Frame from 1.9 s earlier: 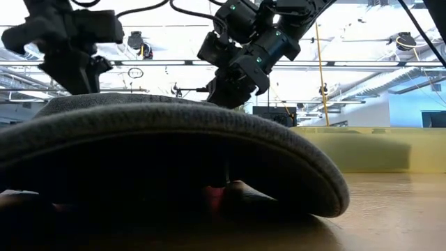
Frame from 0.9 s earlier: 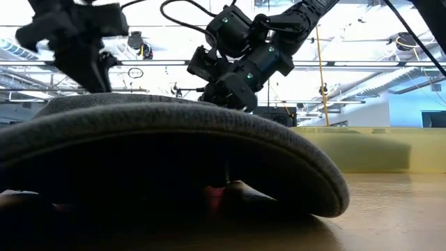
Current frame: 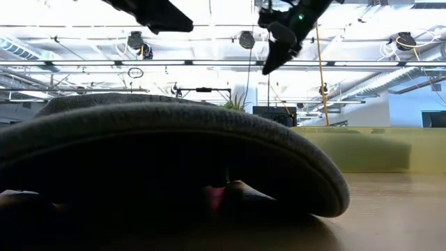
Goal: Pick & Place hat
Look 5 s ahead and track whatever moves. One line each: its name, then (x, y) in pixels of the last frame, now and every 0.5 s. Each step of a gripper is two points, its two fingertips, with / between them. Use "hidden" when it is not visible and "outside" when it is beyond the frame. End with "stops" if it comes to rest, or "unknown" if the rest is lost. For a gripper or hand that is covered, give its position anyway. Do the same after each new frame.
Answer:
black baseball cap: hidden hidden hidden hidden hidden hidden (312, 123) (318, 90) (337, 98) (343, 109) (349, 120)
robot's left gripper: (193, 28)/(192, 25) (196, 33)/(196, 28) (193, 34)/(192, 28) (180, 23)/(180, 19) (180, 34)/(180, 31) (180, 32)/(180, 28) (180, 31)/(180, 28) (180, 28)/(180, 25) stops
robot's right gripper: (261, 75)/(261, 75) (283, 118)/(287, 119) (285, 142)/(294, 143) (288, 140)/(300, 141) (293, 153)/(301, 154) (294, 146)/(297, 146) (295, 112)/(295, 112) (295, 79)/(295, 79) (312, 93)/(312, 93) (316, 114)/(316, 114) (318, 122)/(318, 122)

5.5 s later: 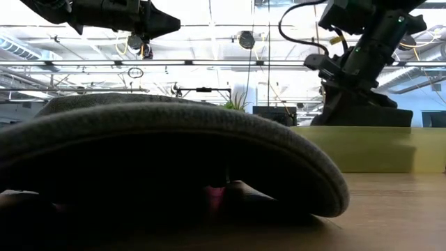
black baseball cap: (355, 131) (358, 132) (358, 132) (358, 133) (360, 134) (363, 137) stops
robot's right gripper: (320, 123)/(322, 125) (314, 113)/(325, 120) (311, 103)/(320, 110) (315, 122)/(322, 126) (314, 101)/(320, 105) (329, 136)/(336, 140) (318, 104)/(324, 108) (330, 125)/(337, 129) (339, 130)/(345, 133) (320, 114)/(325, 118) (314, 108)/(318, 111)

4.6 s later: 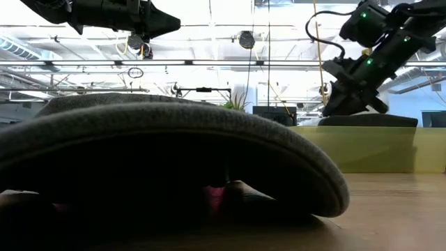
robot's right gripper: (321, 114)/(326, 117) (312, 107)/(316, 110) (316, 101)/(318, 106) (317, 103)/(317, 107) (311, 82)/(311, 87) (329, 69)/(330, 74) (332, 57)/(335, 63) (353, 91)/(355, 95) (370, 125)/(371, 126) (370, 136)/(371, 138) (371, 137)/(372, 139)

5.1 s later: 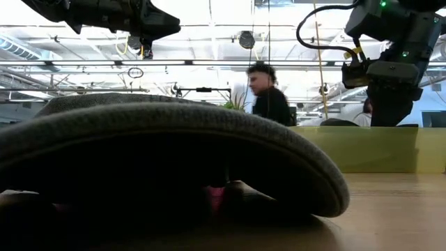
robot's left gripper: (181, 28)/(180, 22) (181, 27)/(180, 22) outside (160, 1)/outside outside outside outside outside outside outside outside
robot's right gripper: (370, 137)/(372, 139) (341, 99)/(342, 103) (296, 39)/(296, 48) (280, 38)/(277, 47) (263, 31)/(258, 41) (244, 11)/(231, 36) outside/(195, 23) (202, 27)/(193, 44) (198, 22)/(191, 38) (188, 6)/(183, 22) (164, 1)/(161, 17)

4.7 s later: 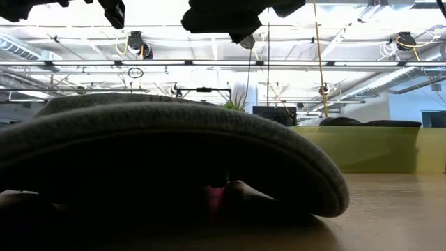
grey baseball cap: (164, 153) (164, 153) (164, 153) (164, 153) (167, 154) (174, 144) (213, 101) (294, 53) (322, 53) (306, 79) (297, 81)
robot's right gripper: (188, 6)/(183, 22) (162, 8)/(159, 22) outside/(163, 15) (152, 41)/(147, 54) (164, 109)/(159, 113) (165, 114)/(165, 114) (212, 56)/(211, 57) (282, 9)/(281, 10) (302, 40)/(302, 41) (288, 63)/(288, 64) (279, 58)/(279, 58)

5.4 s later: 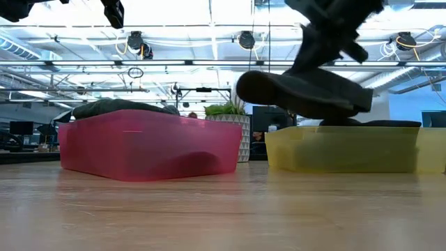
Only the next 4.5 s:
black baseball cap: (364, 140) (368, 141) (368, 141) (369, 140) (370, 140) (370, 140) (370, 140) (370, 140) (371, 141) (387, 142)
grey baseball cap: (308, 93) (319, 107) (320, 104) (317, 99) (316, 99) (318, 97) (321, 90) (329, 101) (332, 102) (353, 113)
robot's right gripper: (290, 73)/(290, 73) (304, 89)/(304, 89) (302, 71)/(303, 71) (304, 82)/(304, 82) (301, 78)/(301, 78) (306, 75)/(306, 75) (302, 58)/(302, 59) (313, 81)/(314, 81) (318, 82)/(318, 82) (329, 97)/(329, 97)

